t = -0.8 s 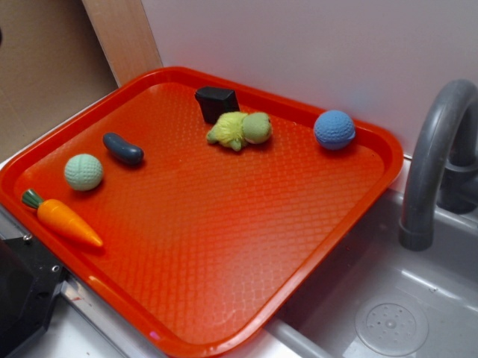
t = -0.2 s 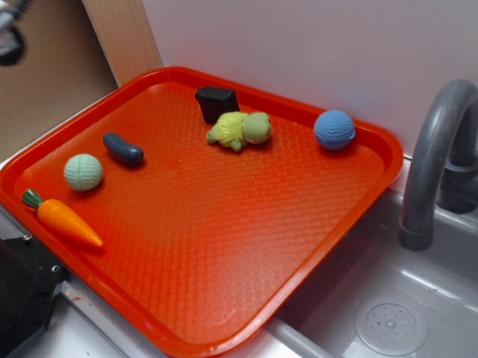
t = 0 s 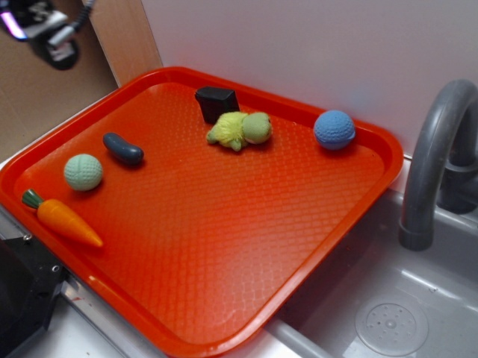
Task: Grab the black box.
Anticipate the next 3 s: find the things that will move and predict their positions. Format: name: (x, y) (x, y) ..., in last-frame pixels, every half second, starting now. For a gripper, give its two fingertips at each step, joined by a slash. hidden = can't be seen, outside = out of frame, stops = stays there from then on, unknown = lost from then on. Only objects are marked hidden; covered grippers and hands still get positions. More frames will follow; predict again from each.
black box: (217, 106) (217, 106) (217, 106) (217, 106) (201, 95) (160, 68) (119, 41)
robot's right gripper: (45, 34)/(79, 53) (133, 45)/(152, 67) (184, 40)/(187, 70) (218, 71)/(215, 100) (223, 102)/(219, 128) (213, 98)/(215, 117) (133, 42)/(150, 51)

